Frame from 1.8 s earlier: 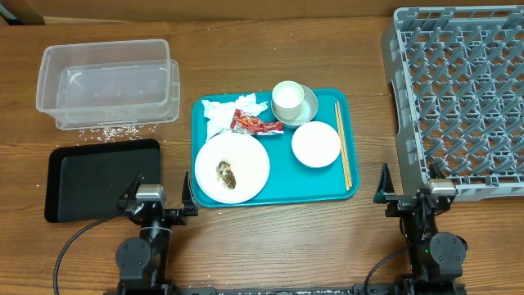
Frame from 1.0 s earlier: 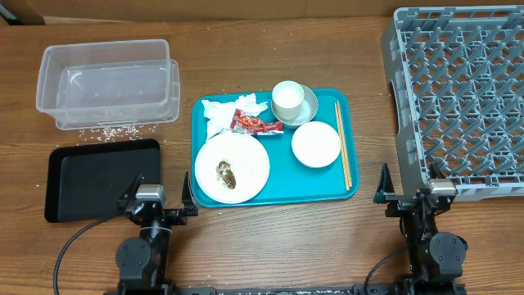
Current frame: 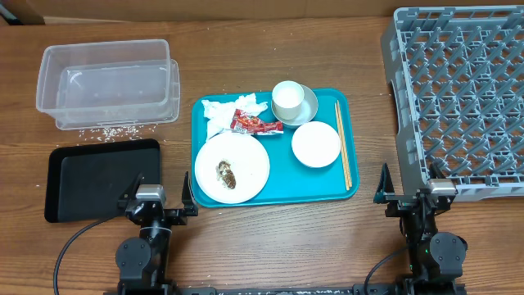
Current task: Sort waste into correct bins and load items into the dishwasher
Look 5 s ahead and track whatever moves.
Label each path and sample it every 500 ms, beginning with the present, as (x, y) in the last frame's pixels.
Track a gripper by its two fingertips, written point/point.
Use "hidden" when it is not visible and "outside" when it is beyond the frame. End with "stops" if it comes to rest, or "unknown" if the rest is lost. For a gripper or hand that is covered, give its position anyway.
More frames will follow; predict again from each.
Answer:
robot's left gripper: (143, 173)/(187, 173) (143, 173)/(187, 173) (143, 173)/(187, 173) (143, 173)/(187, 173) (213, 187)/(227, 197) (222, 196)/(235, 217) (222, 151)/(240, 165) (224, 189)/(267, 198) (259, 169)/(305, 183) (260, 164)/(292, 164) (260, 169)/(283, 166)

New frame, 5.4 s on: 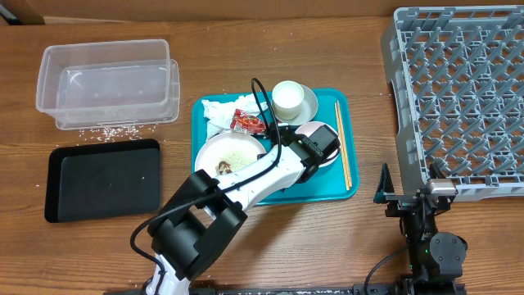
large white plate: (232, 167) (232, 167) (232, 167) (232, 167) (233, 168) (222, 175) (202, 169) (182, 163) (151, 166) (130, 166) (127, 158)
brown food scrap: (227, 175) (227, 175) (227, 175) (227, 174) (226, 176) (214, 184) (189, 184) (165, 184) hidden (125, 190) (115, 186)
white rice: (234, 167) (234, 167) (234, 167) (235, 167) (235, 168) (224, 176) (202, 174) (180, 172) hidden (133, 177) (121, 175)
robot's left gripper: (261, 167)/(281, 165) (263, 164)/(280, 161) (262, 166)/(278, 163) (265, 164)/(273, 163) (267, 162)/(267, 162) (259, 171)/(259, 171) (253, 170)/(254, 170) (228, 156)/(228, 156) (184, 139)/(184, 139) (152, 135)/(152, 134) (139, 126)/(139, 126)

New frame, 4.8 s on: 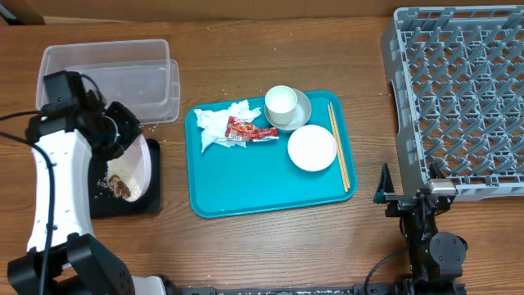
large white plate: (124, 164) (131, 149) (122, 138) (130, 138) (141, 156) (165, 171) (193, 175) (221, 179) (226, 183) (229, 180) (229, 178)
robot's left gripper: (141, 130)/(141, 130) (133, 119)/(133, 119) (113, 113)/(113, 113) (118, 117)/(118, 117) (129, 128)/(129, 128) (158, 146)/(158, 146) (239, 169)/(239, 169) (267, 175)/(268, 175) (262, 177)/(262, 177) (261, 174)/(275, 175) (225, 129)/(249, 125)

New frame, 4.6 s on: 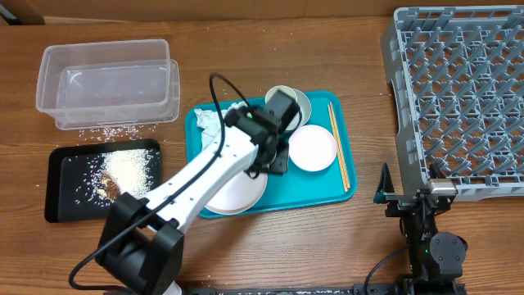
large white plate: (229, 179) (229, 177) (229, 176) (229, 175) (229, 175) (229, 175) (228, 172) stops
large white napkin: (221, 133) (221, 133) (221, 133) (221, 133) hidden hidden hidden hidden (221, 129) (210, 121) (151, 94)
red wrapper: hidden hidden hidden (251, 130) (251, 130) (251, 130) (250, 128) (249, 126) (257, 139) stops
robot's left gripper: (260, 164)/(276, 165) (217, 126)/(241, 121) (200, 127)/(220, 120) (198, 140)/(217, 134) (199, 148)/(217, 143) (201, 143)/(216, 140) (203, 144)/(211, 142) (204, 139)/(204, 139) (197, 128)/(197, 128) (176, 102)/(176, 102) (108, 75)/(108, 75)

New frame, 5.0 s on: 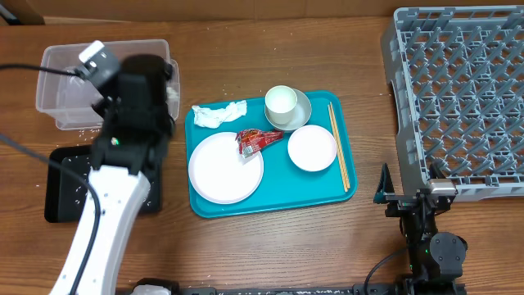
large white napkin: (151, 94) (119, 93) (100, 92) hidden (97, 89) stops
red wrapper: (259, 142) (259, 142) (259, 142) (259, 142) (259, 142) (259, 142) (251, 135) (177, 95) (122, 67) (136, 81) (145, 89)
robot's left gripper: (108, 75)/(108, 75) (73, 71)/(87, 62) (75, 90)/(110, 71) (166, 111)/(193, 100) (223, 126)/(254, 125) (224, 135)/(249, 136) (240, 133)/(240, 133) (193, 89)/(193, 89) (98, 78)/(98, 78) (94, 90)/(115, 66) (182, 76)/(203, 72)

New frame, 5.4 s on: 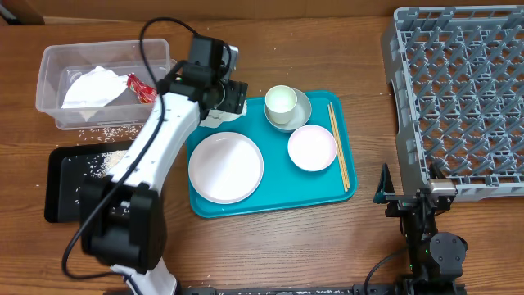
small crumpled white napkin: (219, 114) (219, 114) (219, 111) (221, 100) hidden hidden (128, 92) stops
robot's left gripper: (211, 88)/(240, 94) (210, 108)/(236, 116) (225, 119)/(225, 120) (214, 71)/(214, 71) (120, 48)/(120, 48) (93, 76)/(133, 61) (63, 104)/(99, 73) (43, 131)/(73, 90) (51, 129)/(81, 89) stops

